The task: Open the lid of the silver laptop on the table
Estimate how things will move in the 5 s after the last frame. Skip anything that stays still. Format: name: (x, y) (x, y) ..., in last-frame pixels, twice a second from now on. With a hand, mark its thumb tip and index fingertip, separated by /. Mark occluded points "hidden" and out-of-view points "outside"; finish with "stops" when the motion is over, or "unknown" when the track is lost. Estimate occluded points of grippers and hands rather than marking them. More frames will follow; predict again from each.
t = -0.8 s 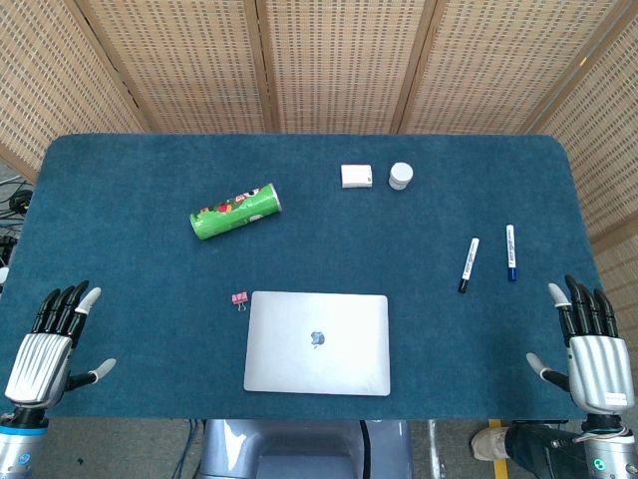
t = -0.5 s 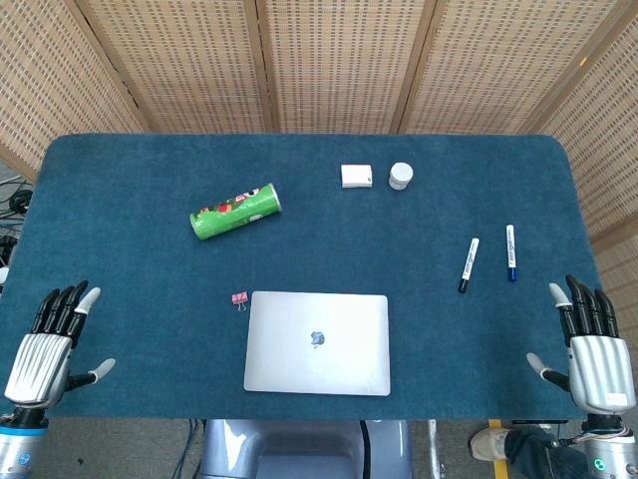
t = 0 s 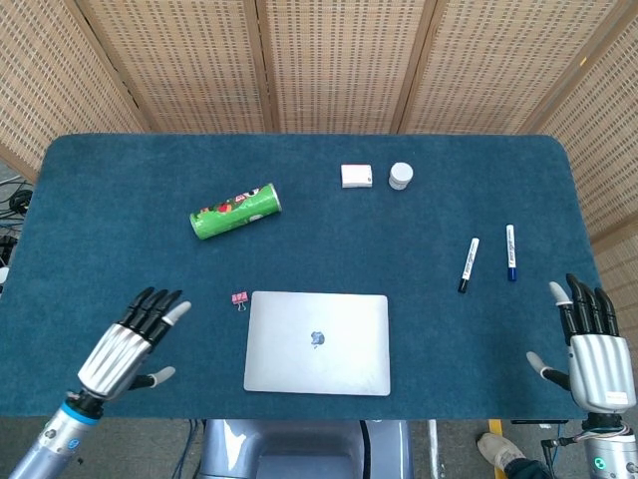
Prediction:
silver laptop: (317, 343) (317, 343) (317, 343) (317, 343) (318, 338) (321, 325) (324, 304) (323, 296) (322, 292) stops
left robot hand: (173, 370)/(189, 304) (265, 398)/(316, 358) (304, 397)/(350, 365) (335, 394)/(378, 369) (337, 389)/(377, 363) (338, 376)/(377, 352) (342, 349)/(380, 324) (341, 333)/(377, 307) (339, 323)/(374, 297) (337, 320)/(372, 294) (335, 317)/(370, 291)
right robot hand: (528, 353)/(551, 283) (523, 355)/(544, 285) (524, 354)/(546, 284) (525, 353)/(548, 282) (525, 354)/(548, 283) (525, 355)/(547, 284) (518, 358)/(534, 287) (473, 356)/(465, 318) (428, 354)/(408, 333) (404, 350)/(380, 327) (396, 348)/(372, 325)

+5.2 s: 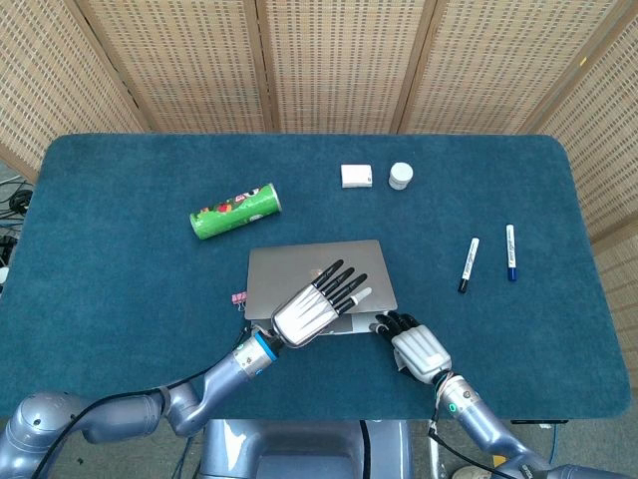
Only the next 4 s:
silver laptop: (320, 289) (319, 289) (319, 291) (317, 275) (317, 264) stops
left robot hand: (335, 316)/(370, 289) (327, 296)/(359, 264) (301, 253)/(324, 217) (290, 220)/(309, 183) (279, 200)/(293, 160) (277, 198)/(292, 156) (257, 205)/(277, 156) (166, 241)/(166, 174) (116, 316)/(95, 242)
right robot hand: (395, 349)/(371, 326) (399, 349)/(376, 326) (401, 349)/(378, 326) (400, 349)/(377, 326) (401, 349)/(378, 327) (404, 348)/(381, 326) (424, 326)/(404, 296) (494, 296)/(483, 249) (504, 349)/(518, 279)

